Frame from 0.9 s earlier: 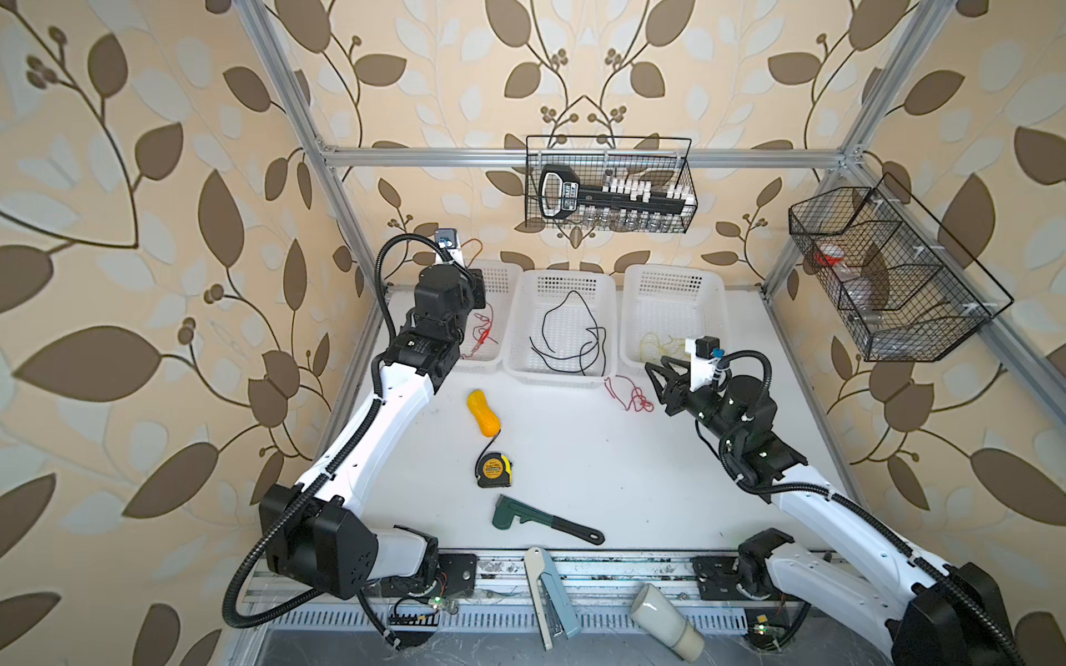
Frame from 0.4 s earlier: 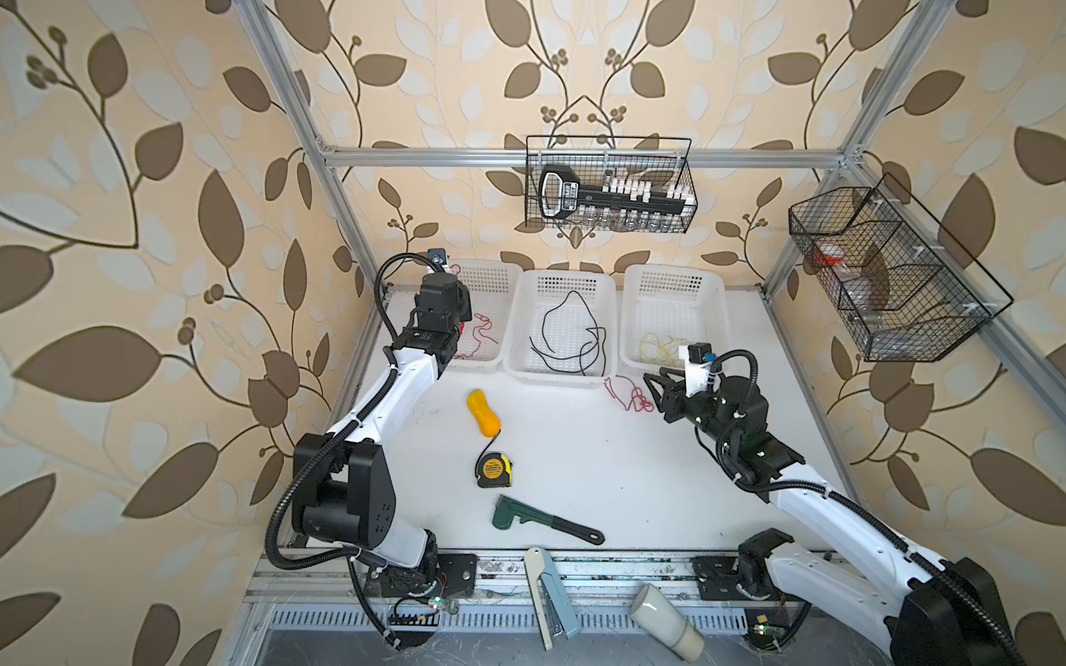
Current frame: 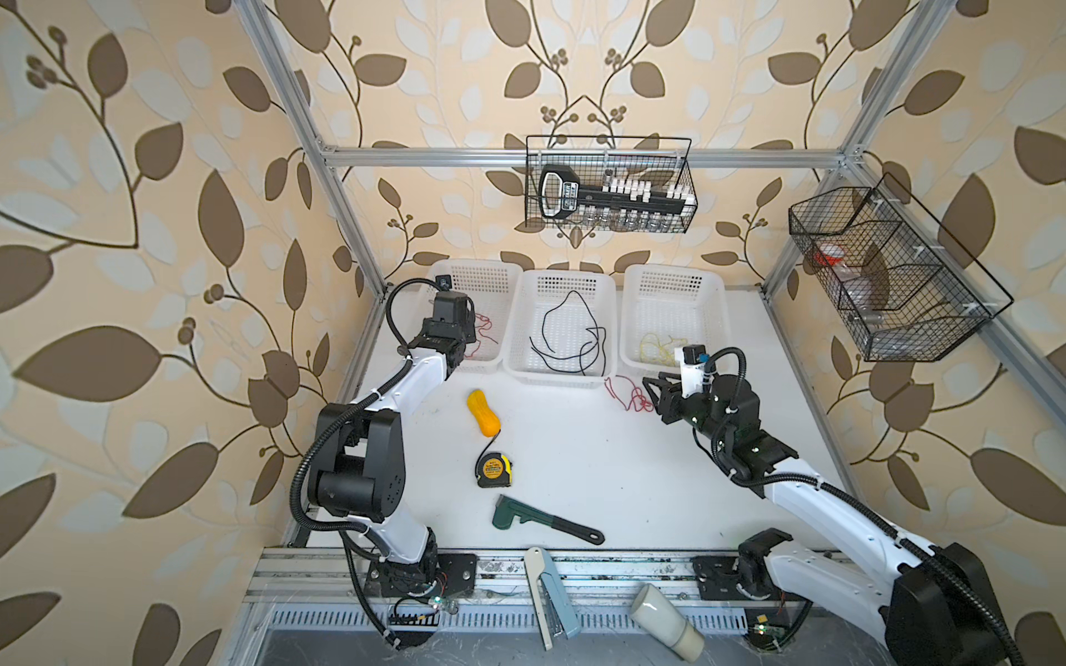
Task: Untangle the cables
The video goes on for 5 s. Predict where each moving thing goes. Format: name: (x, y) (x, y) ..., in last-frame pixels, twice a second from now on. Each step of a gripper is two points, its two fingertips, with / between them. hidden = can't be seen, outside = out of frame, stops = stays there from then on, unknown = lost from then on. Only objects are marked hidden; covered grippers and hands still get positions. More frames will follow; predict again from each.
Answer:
robot's left gripper: (449, 320)/(451, 320) (453, 339)/(461, 337) (444, 340)/(483, 333) (472, 322)/(513, 320) (540, 372)/(577, 383) (548, 374)/(584, 387) (548, 374)/(584, 388) (549, 374)/(585, 387) (551, 374)/(587, 388) (557, 371)/(591, 387) (576, 377)/(608, 396)
robot's right gripper: (644, 380)/(658, 376) (644, 388)/(659, 386) (643, 393)/(657, 390) (650, 393)/(665, 392) (651, 403)/(664, 403) (639, 396)/(652, 395) (638, 404)/(649, 403) (643, 405)/(644, 405) (642, 396)/(643, 396) (641, 382)/(641, 382) (630, 379)/(631, 379)

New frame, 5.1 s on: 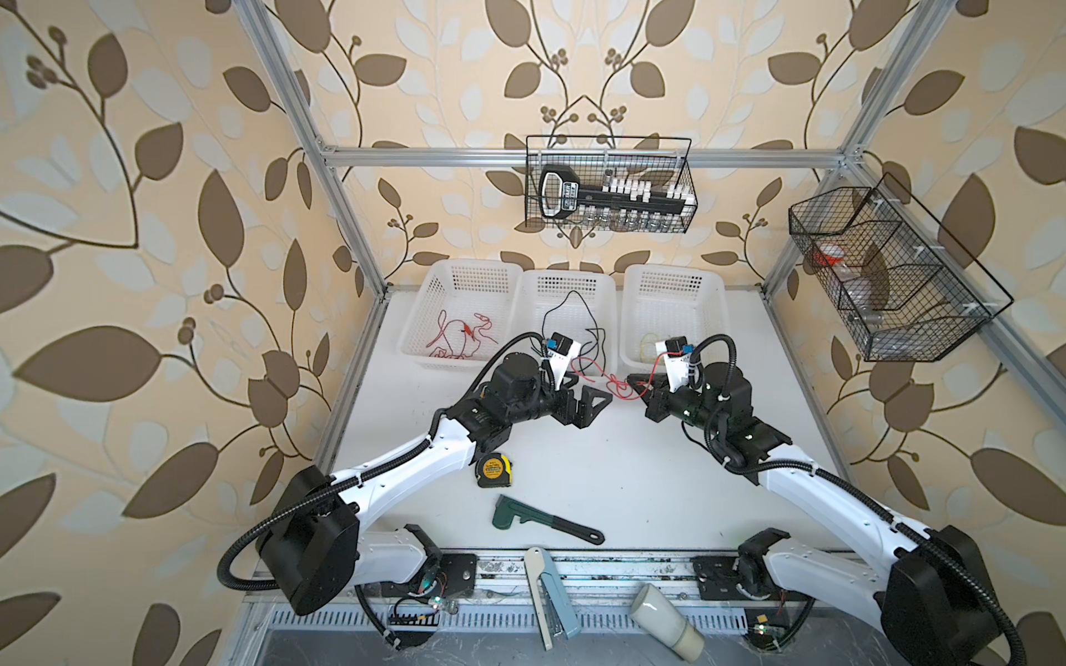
red cable: (625, 381) (620, 384) (618, 387) (579, 367) (483, 315) (461, 324) (461, 325) (466, 323) stops
robot's left gripper: (579, 379)/(611, 397) (600, 384)/(618, 393) (607, 386)/(609, 387) (580, 364)/(582, 365) (467, 313)/(468, 313) (438, 314)/(439, 314) (442, 329)/(461, 323) (441, 332)/(479, 321) (425, 362)/(468, 354) (412, 383)/(455, 374) (413, 403)/(453, 395)
robot's right gripper: (629, 379)/(629, 378) (622, 378)/(622, 377) (620, 377)/(620, 376) (631, 369)/(641, 365) (666, 368)/(679, 367) (668, 374)/(682, 373) (675, 379)/(690, 378) (682, 381)/(697, 382) (708, 373)/(723, 375) (702, 393)/(733, 395) (697, 388)/(739, 390)

